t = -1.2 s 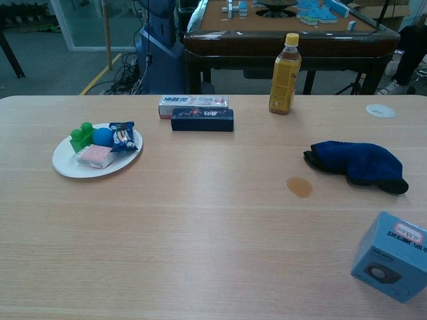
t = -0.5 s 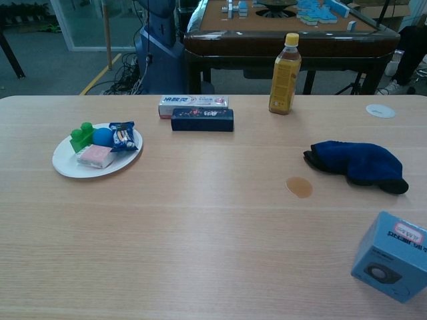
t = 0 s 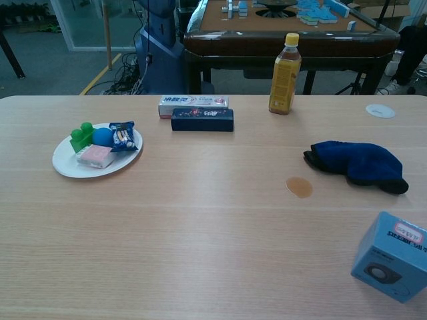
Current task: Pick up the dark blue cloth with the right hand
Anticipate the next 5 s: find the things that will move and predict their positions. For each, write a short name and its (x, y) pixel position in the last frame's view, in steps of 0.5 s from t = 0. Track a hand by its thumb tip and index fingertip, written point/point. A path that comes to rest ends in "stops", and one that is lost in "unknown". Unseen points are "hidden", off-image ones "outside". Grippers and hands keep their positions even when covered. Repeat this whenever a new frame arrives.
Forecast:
dark blue cloth: (358, 164) (358, 164) (358, 164) (358, 165) (341, 162) (320, 177) (316, 185) (316, 180) (301, 196) (307, 195) (331, 160)
right robot hand: outside (412, 149)/(378, 96) (383, 164)/(356, 122) (362, 173)/(348, 145) (338, 160)/(328, 136) (314, 173)/(303, 149) (308, 182)/(296, 160) (307, 179)/(296, 158) (293, 196)/(279, 174) (301, 195)/(286, 172) (327, 155)/(317, 133)

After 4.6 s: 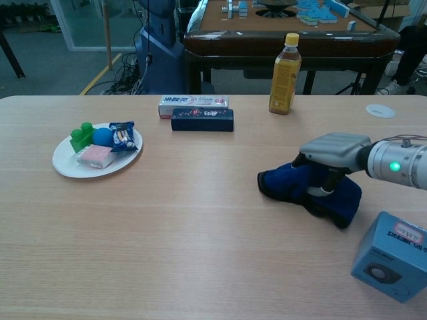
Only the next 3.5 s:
dark blue cloth: (312, 190) (336, 152) (303, 134) (250, 162) (225, 212) (224, 235) stops
right robot hand: (307, 190)/(292, 168) (332, 147)/(324, 125) (302, 128)/(293, 102) (251, 155)/(238, 125) (240, 181)/(206, 128) (317, 157)/(277, 87) outside outside

